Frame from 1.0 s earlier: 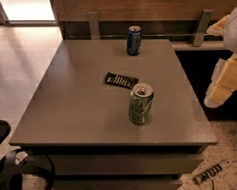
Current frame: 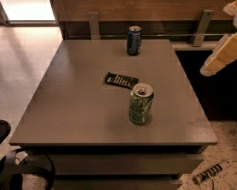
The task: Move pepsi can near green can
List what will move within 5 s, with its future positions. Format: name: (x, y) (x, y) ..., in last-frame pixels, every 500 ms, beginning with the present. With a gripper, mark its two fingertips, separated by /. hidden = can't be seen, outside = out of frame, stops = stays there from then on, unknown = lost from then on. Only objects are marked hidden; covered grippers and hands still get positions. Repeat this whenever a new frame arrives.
robot gripper: (204, 72)/(225, 9) (190, 55)/(223, 8) (176, 45)/(211, 12) (173, 43)/(208, 12) (164, 37)/(198, 10) (153, 37)/(185, 14) (144, 37)/(173, 18) (136, 39)/(163, 22) (129, 41)/(154, 26) (125, 43)/(148, 28) (122, 43)/(143, 30)

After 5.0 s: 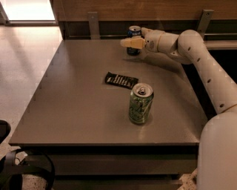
blue pepsi can: (134, 41) (132, 41) (130, 41) (131, 40) (143, 36) (154, 35) (162, 43) (170, 51) (174, 65) (177, 73) (180, 81)
robot gripper: (122, 43)/(143, 30) (124, 39)/(130, 32) (124, 38)/(127, 32) (125, 37)/(129, 31) (135, 32)/(141, 26) (147, 31)/(153, 24) (154, 39)/(162, 31) (162, 48)/(170, 39) (166, 62)/(174, 52) (168, 71)/(177, 60) (171, 79)/(180, 68)

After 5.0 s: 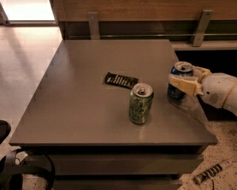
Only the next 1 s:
blue pepsi can: (180, 81) (179, 83) (177, 85)

